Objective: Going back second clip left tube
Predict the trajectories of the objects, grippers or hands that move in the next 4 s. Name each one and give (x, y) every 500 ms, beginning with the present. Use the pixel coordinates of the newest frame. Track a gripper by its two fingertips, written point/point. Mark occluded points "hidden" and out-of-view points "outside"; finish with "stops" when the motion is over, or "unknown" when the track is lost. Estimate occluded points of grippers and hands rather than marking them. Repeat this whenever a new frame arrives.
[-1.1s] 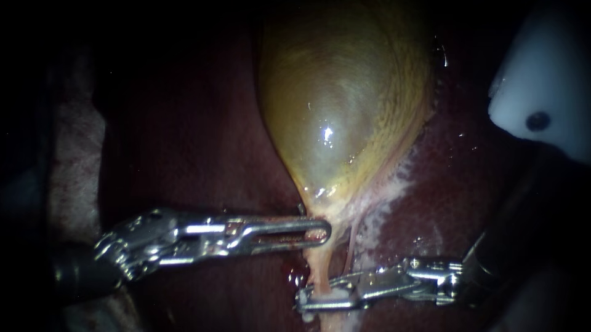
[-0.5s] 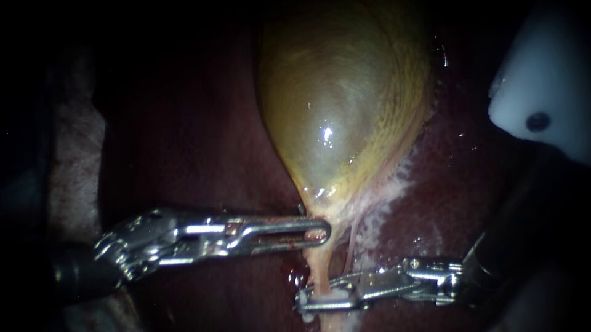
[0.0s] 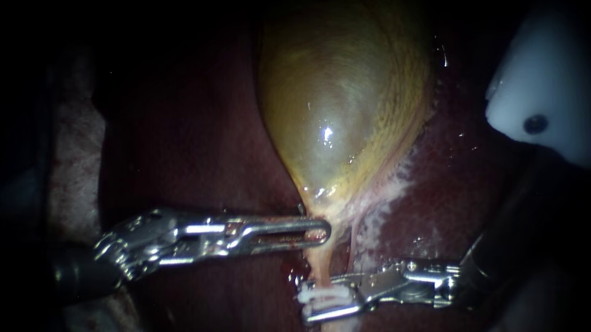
left gripper: (331, 228)/(329, 235) (331, 228)/(329, 235) (331, 228)/(329, 236) (331, 229)/(329, 236) (331, 229)/(329, 236) (331, 229)/(329, 236) (335, 229)/(333, 236) (344, 229)/(341, 236) (352, 229)/(349, 236)
right gripper: (304, 285)/(306, 318) (300, 282)/(303, 320) (302, 278)/(306, 320) (316, 272)/(321, 314) (341, 260)/(344, 303) (373, 231)/(377, 277) (389, 215)/(393, 263) (391, 212)/(395, 261) (392, 210)/(397, 259)

